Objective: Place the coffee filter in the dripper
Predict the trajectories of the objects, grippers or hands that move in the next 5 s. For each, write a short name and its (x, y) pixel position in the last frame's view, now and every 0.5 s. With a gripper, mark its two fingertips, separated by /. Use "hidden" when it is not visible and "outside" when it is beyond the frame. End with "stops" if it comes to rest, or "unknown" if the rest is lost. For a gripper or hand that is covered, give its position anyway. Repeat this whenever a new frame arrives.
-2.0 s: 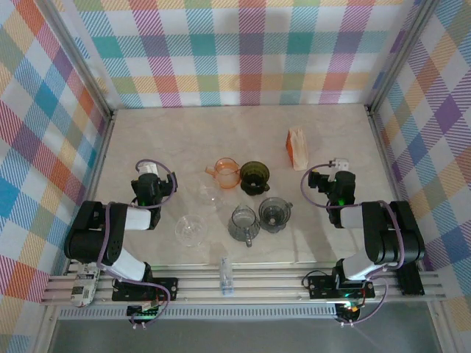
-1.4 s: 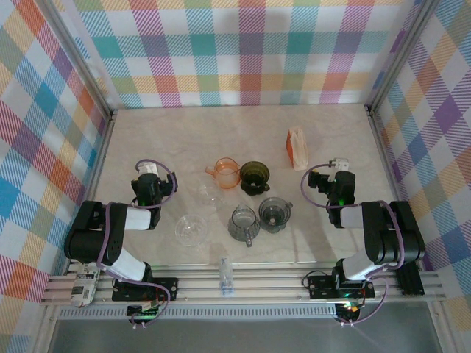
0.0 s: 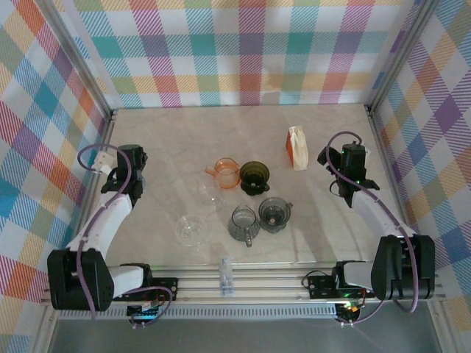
grey glass pitcher: (244, 225) (244, 225) (244, 225) (238, 230) stops
grey dripper: (274, 214) (274, 214) (274, 214) (274, 214) (274, 214) (274, 214) (274, 214) (268, 207) (250, 206) (234, 217) (234, 217)
robot's left gripper: (118, 178)/(131, 154) (163, 178)/(183, 161) (165, 203)/(186, 189) (165, 207)/(186, 193) (166, 208)/(187, 194) (166, 208)/(186, 194) (166, 210)/(186, 196) (163, 209)/(184, 194) stops
robot's right gripper: (327, 153)/(348, 168) (282, 176)/(303, 180) (234, 211)/(255, 203) (230, 221)/(249, 213) (237, 212)/(254, 207) (281, 209)/(296, 210) (285, 212)/(290, 213) (288, 204)/(289, 204) (256, 204)/(257, 204) (247, 209)/(248, 208) (248, 211)/(249, 211)

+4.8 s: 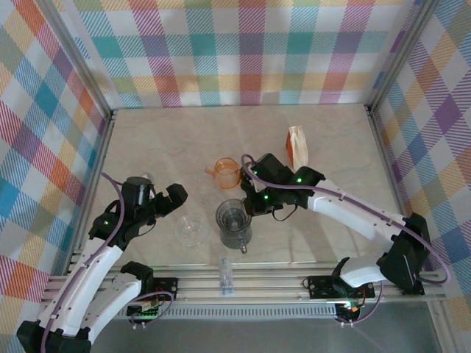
white paper coffee filter: (297, 147) (297, 147) (297, 147) (297, 147) (297, 147) (297, 147) (297, 147) (295, 150) (290, 163) (269, 192) (254, 206)
robot's left gripper: (162, 207)/(183, 193) (162, 207)/(183, 193) (156, 207)/(176, 191) (155, 207)/(174, 191) (157, 206)/(177, 190) (157, 206)/(177, 190) (158, 205)/(178, 190) (160, 205)/(180, 190) (164, 199)/(183, 185) (168, 202)/(188, 189) (171, 203)/(191, 191)
robot's right gripper: (247, 209)/(248, 209) (241, 210)/(256, 208) (270, 170)/(287, 170) (288, 146)/(296, 147) (288, 140)/(294, 140) (290, 141)/(294, 141) (292, 140)/(293, 140) (297, 143)/(298, 143) (295, 151)/(295, 151) (270, 190)/(271, 190) (253, 204)/(253, 204)

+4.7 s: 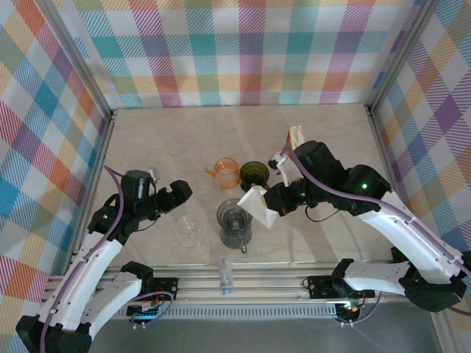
white paper coffee filter: (258, 206) (251, 207) (244, 207) (238, 208) (237, 208) stops
robot's left gripper: (170, 203)/(189, 190) (172, 203)/(192, 192) (175, 204)/(194, 192) (181, 202)/(198, 192) (210, 206)/(226, 204) (210, 209)/(223, 208) (207, 208)/(224, 208) (213, 209)/(228, 208) (210, 215)/(222, 215) stops
robot's right gripper: (264, 199)/(265, 199) (249, 203)/(249, 203) (233, 209)/(236, 207) (232, 199)/(246, 193) (249, 197)/(267, 190) (250, 207)/(265, 201) (247, 210)/(261, 204) (249, 208)/(263, 202) (248, 210)/(258, 206) (249, 212)/(254, 210) (249, 211)/(253, 209)

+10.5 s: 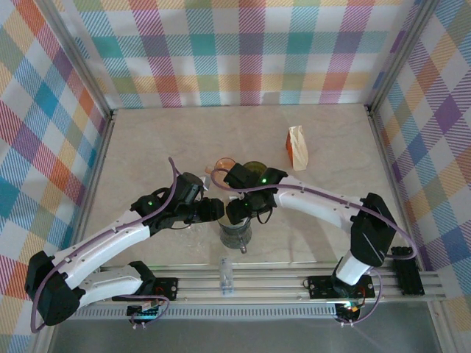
clear glass dripper: (191, 230) (191, 230) (191, 230) (191, 230) (191, 230) (191, 230) (191, 230) (189, 229) (185, 230) (181, 232) (181, 232)
robot's left gripper: (212, 211)/(222, 210) (212, 212)/(223, 210) (211, 211)/(223, 209) (206, 208)/(219, 205) (181, 211)/(194, 204) (172, 228)/(184, 220) (173, 234)/(181, 229) (178, 230)/(180, 230) (173, 233)/(173, 232) (164, 243)/(173, 236) (175, 211)/(186, 202)
robot's right gripper: (234, 217)/(252, 209) (236, 214)/(254, 206) (250, 206)/(269, 199) (256, 203)/(276, 198) (269, 211)/(289, 207) (271, 224)/(290, 220) (269, 226)/(288, 222) (269, 232)/(288, 228) (263, 235)/(280, 232) stops

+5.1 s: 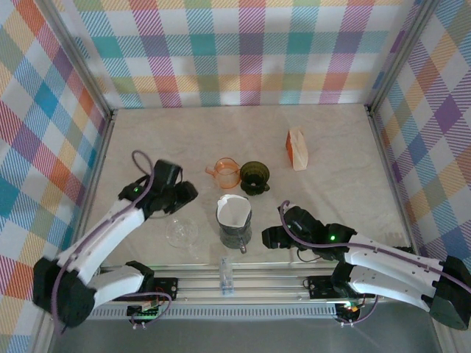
grey glass pitcher: (236, 232) (236, 232) (236, 232) (236, 232) (236, 232) (235, 232) (235, 232) (235, 232) (226, 224) (213, 205) (201, 192)
grey dripper: (235, 216) (235, 216) (235, 216) (235, 216) (235, 216) (235, 216) (235, 216) (235, 216) (226, 206) (212, 188) (199, 174)
white paper coffee filter: (234, 211) (234, 211) (234, 211) (234, 211) (234, 211) (235, 210) (235, 210) (235, 210) (226, 200) (212, 181) (199, 168)
clear glass pitcher: (210, 196) (210, 196) (210, 196) (208, 196) (190, 209) (188, 215) (188, 215) (182, 212) (178, 217) stops
robot's left gripper: (181, 201)/(192, 194) (190, 185)/(197, 182) (192, 189)/(198, 186) (193, 190)/(193, 189) (172, 201)/(173, 201) (171, 206)/(171, 206) (171, 207)/(171, 206) (163, 203)/(164, 203) (159, 210)/(159, 209) (152, 213)/(153, 212) (151, 213)/(151, 213)
robot's right gripper: (264, 236)/(282, 232) (266, 235)/(284, 232) (266, 235)/(284, 232) (264, 239)/(282, 235) (249, 246)/(265, 239) (242, 247)/(257, 238) (248, 243)/(259, 236) (247, 246)/(257, 240) (235, 234)/(246, 228) (221, 215)/(233, 210) (205, 201)/(215, 197)

